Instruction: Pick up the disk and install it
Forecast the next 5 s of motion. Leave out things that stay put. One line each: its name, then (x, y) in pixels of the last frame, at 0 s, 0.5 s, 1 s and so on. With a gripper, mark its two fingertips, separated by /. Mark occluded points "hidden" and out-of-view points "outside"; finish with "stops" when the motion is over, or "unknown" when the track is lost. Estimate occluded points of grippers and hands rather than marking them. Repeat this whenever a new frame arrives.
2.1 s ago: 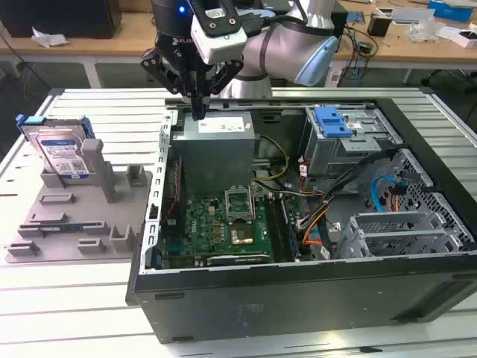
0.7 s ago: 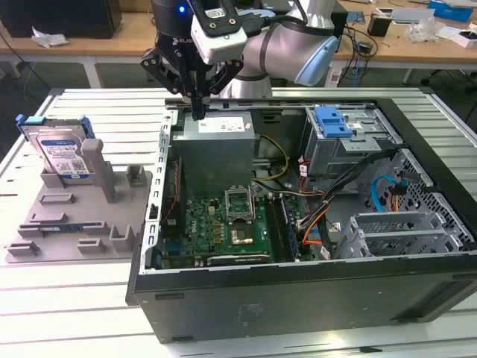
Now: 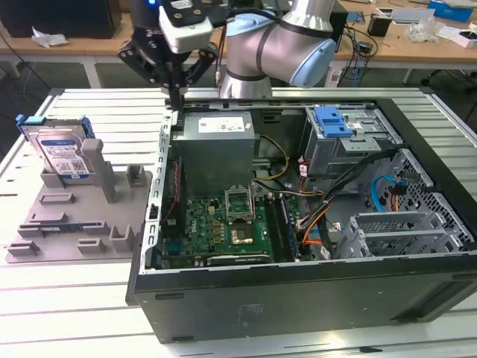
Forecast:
gripper: (184, 108)/(184, 108) (161, 106)/(161, 106) (146, 104)/(145, 104) (130, 102)/(129, 102) (115, 99)/(115, 99) (100, 95)/(99, 95) (85, 93)/(84, 93) (69, 92)/(69, 92) (57, 91)/(57, 91) stops

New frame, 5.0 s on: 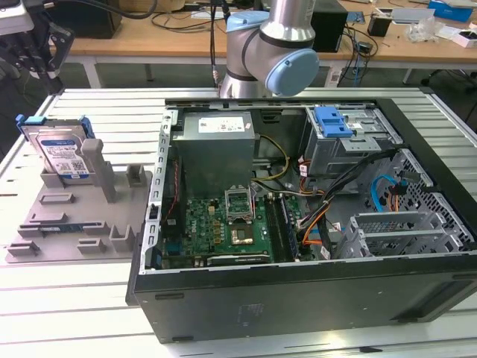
gripper: (56, 91)/(55, 91) (55, 91)/(55, 91) (55, 91)/(55, 91) (55, 92)/(55, 92) (50, 92)/(49, 92) (47, 93)/(47, 93) (46, 93)/(45, 93) stops

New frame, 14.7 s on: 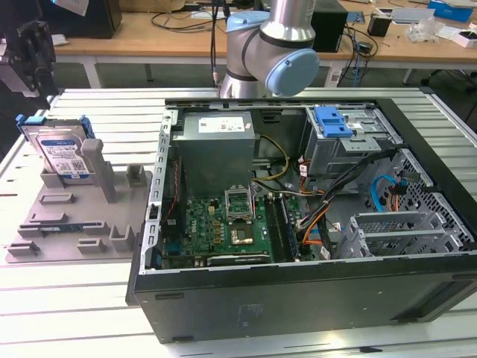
gripper: (51, 97)/(44, 107) (52, 95)/(44, 108) (51, 91)/(42, 104) (40, 90)/(32, 102) (40, 90)/(32, 102) (39, 92)/(31, 104) (39, 94)/(31, 106) (40, 95)/(31, 108) (40, 97)/(31, 110) (40, 99)/(31, 112) (39, 102)/(31, 115)

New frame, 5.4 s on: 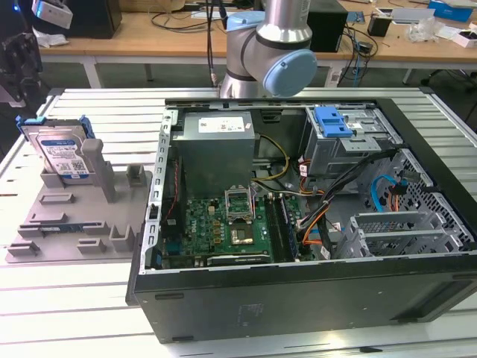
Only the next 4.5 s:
gripper: (39, 104)/(30, 118) (40, 107)/(31, 120) (41, 109)/(32, 122) (42, 112)/(34, 126) (43, 114)/(35, 128) (43, 116)/(35, 130) stops

